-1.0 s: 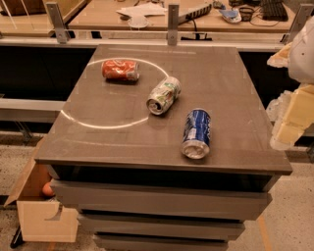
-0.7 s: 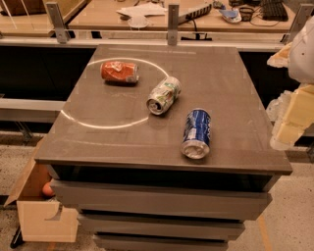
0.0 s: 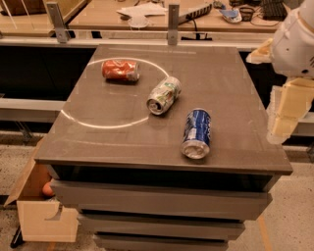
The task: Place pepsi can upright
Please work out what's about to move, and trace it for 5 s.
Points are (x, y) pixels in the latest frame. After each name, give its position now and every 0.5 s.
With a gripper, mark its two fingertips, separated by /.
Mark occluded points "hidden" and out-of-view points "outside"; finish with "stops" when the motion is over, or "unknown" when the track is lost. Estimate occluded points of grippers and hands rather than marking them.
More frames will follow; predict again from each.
blue pepsi can: (197, 133) (197, 133) (197, 133) (197, 133) (197, 133) (197, 133) (197, 133) (196, 132) (193, 126) (184, 108) (184, 91)
robot gripper: (247, 60)/(274, 141) (211, 71)/(266, 139) (192, 73)/(257, 134) (175, 77)/(250, 127) (158, 82)/(240, 118) (162, 95)/(241, 119) (167, 104)/(244, 120) (182, 118)/(229, 126) (182, 110)/(216, 117) (172, 93)/(209, 100) (173, 72)/(209, 82)

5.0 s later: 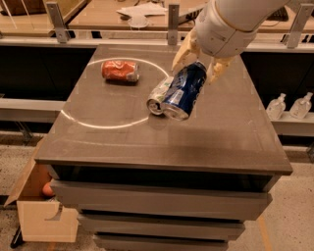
blue pepsi can: (184, 91) (190, 85) (203, 73) (206, 68) (206, 70) (205, 78) (204, 82) (205, 87) (208, 92) stops
robot gripper: (173, 72)/(209, 82) (178, 68)/(213, 75) (189, 55)/(221, 60) (193, 50)/(219, 52) (193, 54)/(216, 51) (190, 67)/(213, 55) (189, 75)/(213, 58) (190, 79)/(215, 63) (192, 84)/(219, 68) (188, 95)/(249, 65) (204, 93)/(286, 66)

